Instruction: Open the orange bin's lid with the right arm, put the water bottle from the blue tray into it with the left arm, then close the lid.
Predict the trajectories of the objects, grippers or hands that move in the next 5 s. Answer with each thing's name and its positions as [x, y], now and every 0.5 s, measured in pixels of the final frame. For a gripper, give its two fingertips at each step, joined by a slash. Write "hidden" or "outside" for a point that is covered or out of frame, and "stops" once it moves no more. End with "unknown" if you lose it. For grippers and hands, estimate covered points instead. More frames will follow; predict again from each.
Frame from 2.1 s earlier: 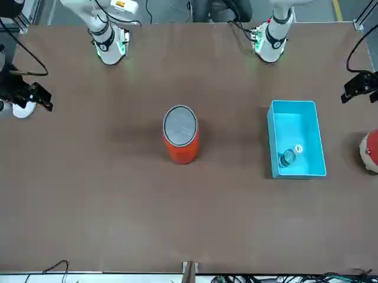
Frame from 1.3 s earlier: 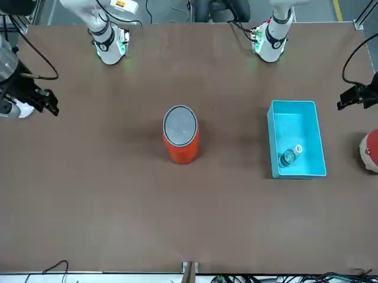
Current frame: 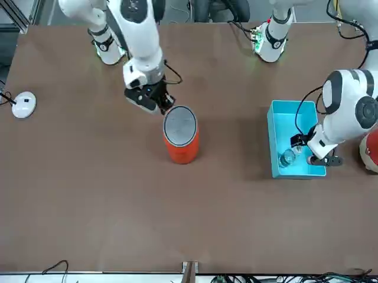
clear water bottle: [290, 156] [290, 156] [290, 156] [298, 154] [303, 150] [304, 141] [299, 138] [286, 127] [247, 117] [213, 116] [196, 117]
left gripper: [165, 114]/[172, 107] [179, 126]/[186, 119] [184, 133]/[192, 127] [184, 134]/[192, 128] [184, 135]/[193, 128] [184, 135]/[193, 129] [184, 134]/[193, 128] [178, 130]/[186, 125] [159, 125]/[165, 120] [149, 127]/[158, 123] [149, 127]/[158, 123]
right gripper: [294, 148]/[292, 141] [293, 151]/[292, 144] [295, 152]/[294, 145] [303, 150]/[301, 144] [309, 145]/[307, 139] [310, 137]/[308, 131] [305, 133]/[303, 128] [292, 121]/[289, 116] [253, 108]/[249, 103] [217, 108]/[212, 104] [199, 108]/[194, 105]

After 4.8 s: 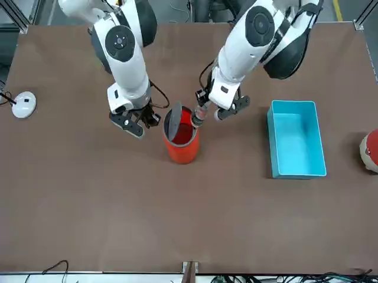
clear water bottle: [200, 114] [190, 120] [186, 126] hidden hidden hidden hidden hidden hidden hidden hidden
left gripper: [149, 127]/[158, 123] [149, 127]/[158, 123] [149, 127]/[159, 123] [152, 128]/[161, 123] [161, 127]/[170, 122] [175, 125]/[183, 120] [183, 128]/[191, 123] [185, 130]/[192, 125] [186, 130]/[193, 126] [180, 130]/[187, 125] [153, 133]/[161, 128]
right gripper: [203, 106]/[198, 103] [192, 112]/[187, 108] [188, 118]/[183, 114] [187, 122]/[183, 117] [222, 126]/[219, 120] [278, 131]/[276, 125] [317, 129]/[315, 122] [317, 127]/[315, 120] stops

